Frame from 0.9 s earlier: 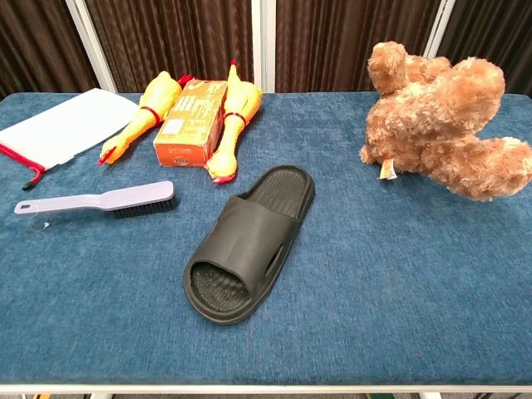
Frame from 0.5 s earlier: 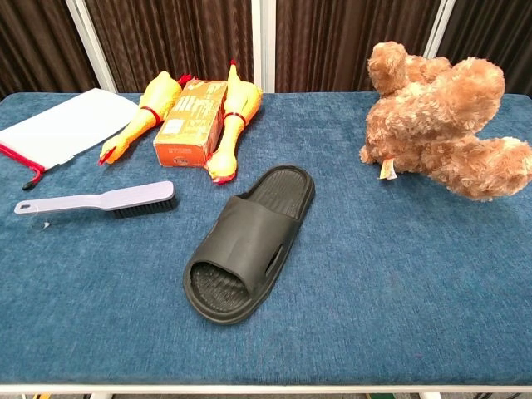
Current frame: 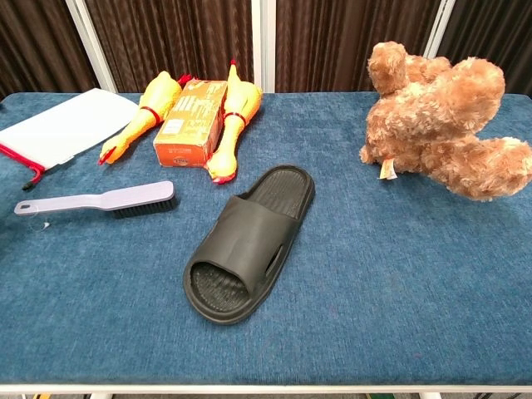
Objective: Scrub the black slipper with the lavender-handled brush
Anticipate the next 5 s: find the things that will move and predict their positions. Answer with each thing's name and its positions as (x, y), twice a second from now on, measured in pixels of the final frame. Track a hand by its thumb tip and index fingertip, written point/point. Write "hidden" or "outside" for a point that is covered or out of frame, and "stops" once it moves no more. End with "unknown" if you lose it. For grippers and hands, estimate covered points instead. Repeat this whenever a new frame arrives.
lavender-handled brush: (103, 200) (104, 200) (105, 199) (105, 199) (105, 199) (105, 199) (104, 201) (104, 198) (98, 146) (85, 145) (91, 177)
left robot hand: outside (35, 217)/(76, 159) (34, 206)/(70, 150) (35, 210)/(66, 165) (42, 225)/(67, 187) (53, 237)/(60, 209) (61, 241)/(71, 220) (90, 225)/(74, 213) (85, 177)/(60, 160) (71, 175)/(32, 159) (79, 200)/(30, 188)

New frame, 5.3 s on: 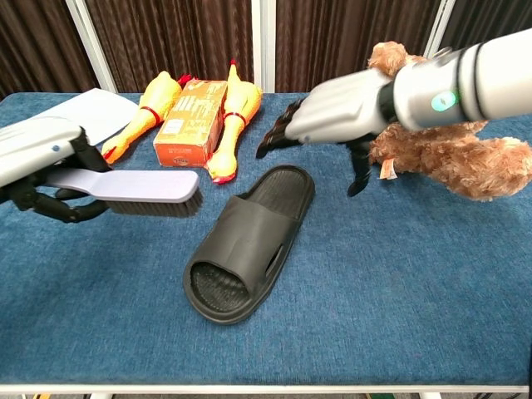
lavender-handled brush: (115, 187) (148, 195) (163, 195) (180, 203) (188, 212) (189, 218) (193, 227) (188, 225) (175, 224) (148, 218) (119, 210)
left robot hand: (103, 207)/(57, 195) (133, 211)/(90, 200) (150, 209)/(109, 200) (172, 220)/(134, 215) (175, 230)/(140, 221) (178, 236)/(144, 228) (179, 243)/(143, 233) (177, 244)/(141, 236) (164, 244)/(127, 234) (131, 233)/(97, 222) (105, 221)/(101, 189)
right robot hand: (350, 195)/(258, 156) (320, 208)/(241, 179) (314, 209)/(247, 186) (318, 208)/(257, 186) (316, 206)/(257, 184) (315, 206)/(256, 185) (315, 207)/(256, 185) (315, 207)/(256, 185) (318, 208)/(256, 185) (322, 190)/(246, 153) (331, 155)/(242, 97)

